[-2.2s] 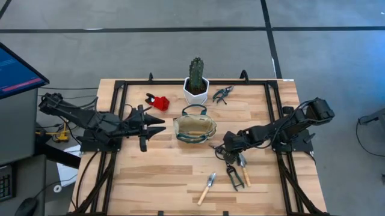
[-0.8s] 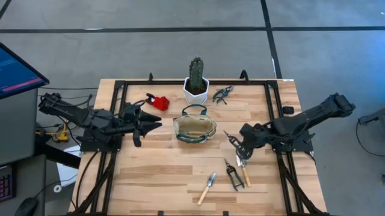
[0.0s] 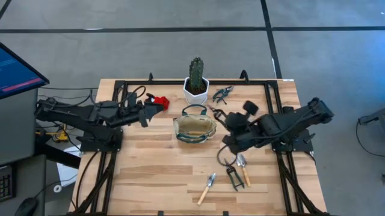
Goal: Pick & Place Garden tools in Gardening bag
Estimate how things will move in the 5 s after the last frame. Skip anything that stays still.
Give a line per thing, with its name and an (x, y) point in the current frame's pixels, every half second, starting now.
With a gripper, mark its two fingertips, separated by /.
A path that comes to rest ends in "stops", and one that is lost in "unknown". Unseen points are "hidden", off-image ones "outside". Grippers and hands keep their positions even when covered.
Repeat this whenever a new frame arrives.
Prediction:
green-handled pruning shears: (219, 116) (194, 115) (194, 118) (194, 118) (194, 117) (193, 116) (193, 115) (194, 115) (195, 114) (194, 116) (194, 119)
robot's left gripper: (164, 105)/(165, 106) (179, 114)/(180, 115) (187, 112)/(188, 114) (189, 108)/(190, 109) (190, 110)/(190, 111) (190, 110)/(190, 110) (190, 110)/(190, 110) (190, 110)/(190, 111) (190, 106)/(190, 106) (193, 110)/(193, 110) (196, 115)/(196, 116)
robot's right gripper: (227, 116)/(227, 116) (205, 114)/(205, 113) (202, 116)/(203, 116) (202, 117)/(203, 116) (201, 114)/(201, 113) (199, 114)/(199, 113) (199, 114)/(200, 112) (200, 123)/(203, 114) (217, 120)/(219, 115) (226, 117)/(226, 116) (229, 120)/(229, 120)

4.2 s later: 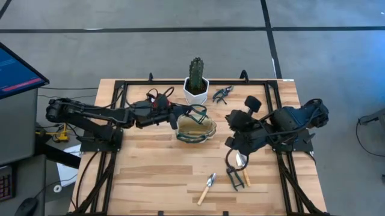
green-handled pruning shears: (195, 114) (194, 117) (193, 120) (192, 123) stops
robot's left gripper: (190, 107)/(190, 107) (195, 114)/(195, 114) (193, 115)/(194, 115) (190, 118)/(190, 118) (195, 124)/(196, 124) (195, 122)/(196, 124) (188, 110)/(190, 113) (181, 108)/(181, 110) (180, 115)/(180, 115) (171, 119)/(171, 119) (168, 121)/(168, 121)
robot's right gripper: (226, 116)/(226, 116) (226, 117)/(226, 117) (233, 121)/(233, 121) (235, 118)/(235, 118) (230, 117)/(230, 117) (230, 118)/(230, 118) (230, 119)/(230, 119) (227, 124)/(227, 124) (206, 139)/(206, 139) (196, 130)/(196, 130) (189, 129)/(189, 129)

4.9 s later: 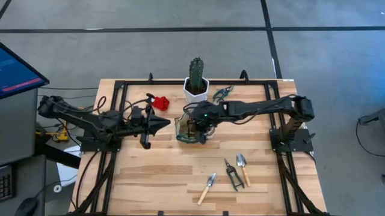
robot's left gripper: (170, 121)/(170, 121) (163, 119)/(163, 119) (164, 119)/(164, 119) (162, 120)/(162, 120) (150, 117)/(150, 118) (144, 112)/(144, 112) stops
robot's right gripper: (190, 130)/(190, 130) (188, 121)/(188, 121) (192, 124)/(193, 122) (191, 129)/(193, 122) (193, 130)/(195, 124) (191, 127)/(193, 121) (191, 124)/(193, 117) (191, 127)/(193, 121) (188, 126)/(188, 126) (192, 122)/(192, 121) (197, 116)/(197, 115)

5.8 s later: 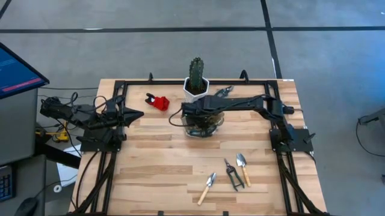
robot's left gripper: (145, 113)/(145, 113) (145, 113)/(145, 113) (149, 117)/(149, 117) (159, 123)/(159, 123) (161, 120)/(161, 120) (162, 118)/(162, 118) (178, 118)/(178, 119) (181, 115)/(181, 116) (177, 120)/(177, 120) stops
robot's right gripper: (201, 123)/(201, 122) (197, 120)/(196, 112) (205, 110)/(205, 109) (207, 106)/(207, 106) (210, 100)/(210, 100) (222, 110)/(222, 110) (236, 115)/(236, 115) (231, 113)/(231, 113) (220, 116)/(220, 116) (216, 125)/(216, 125) (214, 117)/(214, 117)

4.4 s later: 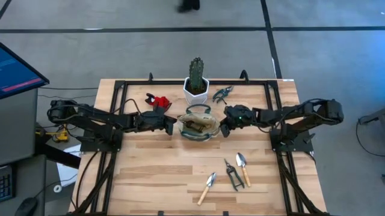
robot's left gripper: (178, 120)/(178, 120) (178, 122)/(178, 122) (177, 119)/(177, 119) (162, 109)/(162, 109) (160, 110)/(160, 111) (155, 96)/(155, 96) (156, 83)/(156, 83) (157, 89)/(157, 89) (156, 89)/(156, 89) (157, 93)/(156, 97) (159, 91)/(158, 100)
robot's right gripper: (216, 125)/(216, 125) (215, 119)/(215, 119) (219, 111)/(219, 111) (223, 99)/(223, 99) (223, 110)/(223, 110) (225, 119)/(225, 119) (226, 124)/(226, 124) stops

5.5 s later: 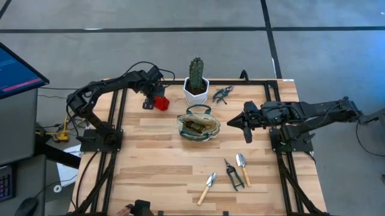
robot's left gripper: (156, 93)/(155, 101) (153, 84)/(154, 92) (151, 75)/(153, 83) (152, 68)/(155, 78) (154, 60)/(158, 69) (161, 69)/(163, 76) (160, 73)/(162, 81) (161, 72)/(163, 79) (163, 69)/(164, 77) (164, 66)/(167, 74) (158, 64)/(159, 72)

